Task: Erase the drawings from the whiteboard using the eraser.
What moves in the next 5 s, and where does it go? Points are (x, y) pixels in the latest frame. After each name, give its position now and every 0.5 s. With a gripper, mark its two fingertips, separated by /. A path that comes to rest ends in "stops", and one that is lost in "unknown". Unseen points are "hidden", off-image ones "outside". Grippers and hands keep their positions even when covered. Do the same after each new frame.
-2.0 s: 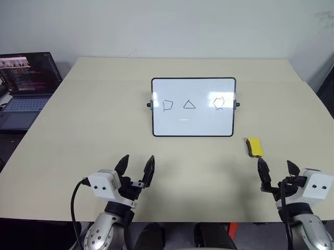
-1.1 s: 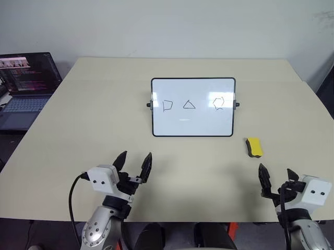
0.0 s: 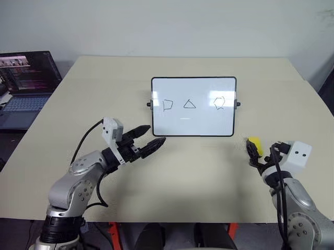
left gripper: (151, 126)/(166, 137) (159, 137)/(169, 154) (162, 137)/(170, 159) (166, 135)/(173, 158) (169, 134)/(176, 157) (170, 133)/(177, 158) (171, 133)/(178, 157) (171, 132)/(178, 156) stops
right gripper: (248, 140)/(275, 144) (244, 137)/(271, 137) (240, 137)/(267, 137) (239, 137)/(266, 137) (240, 137)/(266, 137) (243, 137)/(269, 137) (243, 138)/(269, 138) (242, 138)/(268, 138) (243, 138)/(268, 138) (245, 139)/(266, 139) (249, 139)/(260, 139)

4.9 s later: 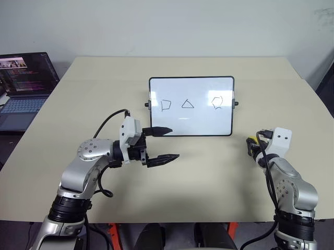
yellow and black eraser: (255, 146) (255, 146) (251, 128) (242, 109) (236, 96) (234, 93) (233, 91) (232, 89) (231, 88) (231, 88) (228, 87)
left gripper: (173, 130)/(180, 155) (172, 131)/(178, 155) (169, 128)/(176, 151) (160, 115)/(172, 135) (158, 110)/(171, 128) (160, 110)/(173, 127) (161, 110)/(174, 127) (161, 110)/(175, 128) (163, 110)/(176, 128) stops
right gripper: (249, 140)/(260, 139) (248, 139)/(260, 139) (244, 122)/(256, 121) (234, 105)/(246, 103) (229, 92)/(241, 91) (226, 89)/(238, 88) (225, 87)/(237, 85) (224, 86)/(237, 84) (224, 85)/(236, 83) (223, 84)/(235, 82) (220, 84)/(232, 82)

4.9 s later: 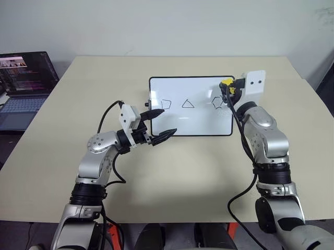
yellow and black eraser: (229, 87) (224, 89) (223, 98) (230, 121) (219, 105) (208, 89) (213, 96) (221, 107) (228, 118) (221, 105) (215, 98)
right gripper: (221, 84)/(233, 82) (217, 85)/(229, 83) (216, 94)/(228, 93) (223, 118)/(235, 116) (212, 102)/(224, 99) (201, 85)/(213, 83) (206, 94)/(218, 91) (213, 104)/(225, 102) (221, 115)/(233, 113) (214, 103)/(226, 100) (208, 97)/(219, 94)

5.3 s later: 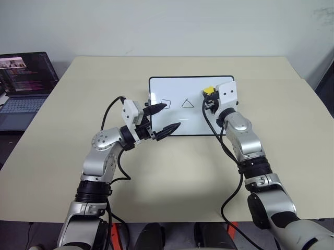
yellow and black eraser: (211, 94) (221, 112) (221, 114) (213, 95) (217, 94) (221, 107) (226, 109) (219, 96) (219, 105) (223, 108) (221, 102)
right gripper: (204, 93)/(216, 90) (214, 111)/(226, 108) (214, 112)/(226, 109) (206, 94)/(218, 91) (210, 93)/(222, 89) (214, 105)/(226, 102) (219, 107)/(231, 104) (212, 94)/(224, 91) (212, 103)/(224, 100) (216, 107)/(228, 103) (214, 100)/(226, 97)

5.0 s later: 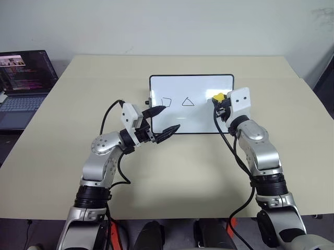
yellow and black eraser: (221, 101) (217, 97) (216, 96) (217, 96) (208, 95) (197, 96) (191, 97) (195, 105) (204, 110) (192, 95) (187, 102)
left gripper: (166, 107)/(180, 124) (151, 109)/(168, 126) (151, 109)/(167, 126) (150, 111)/(166, 127) (151, 111)/(167, 127) (151, 110)/(167, 126) (152, 110)/(168, 126) (152, 110)/(168, 126) (151, 109)/(168, 125) (153, 108)/(169, 124) (150, 110)/(167, 125)
right gripper: (213, 99)/(225, 96) (209, 95)/(221, 92) (209, 95)/(221, 91) (210, 94)/(222, 91) (201, 94)/(213, 90) (190, 95)/(202, 91) (183, 96)/(195, 92) (188, 104)/(199, 100) (197, 110)/(208, 106) (185, 94)/(196, 90) (180, 102)/(191, 98)

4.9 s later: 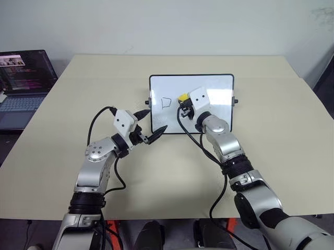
yellow and black eraser: (186, 101) (187, 108) (195, 109) (198, 107) (190, 101) (180, 97) (168, 97) (163, 94) (166, 99) (170, 103) (179, 113)
right gripper: (180, 101)/(190, 96) (180, 108)/(192, 103) (188, 109)/(199, 104) (190, 106)/(202, 102) (183, 101)/(194, 97) (173, 98)/(184, 93) (160, 97)/(171, 92) (156, 95)/(166, 90) (159, 100)/(170, 94) (163, 104)/(174, 98) (171, 113)/(182, 109)

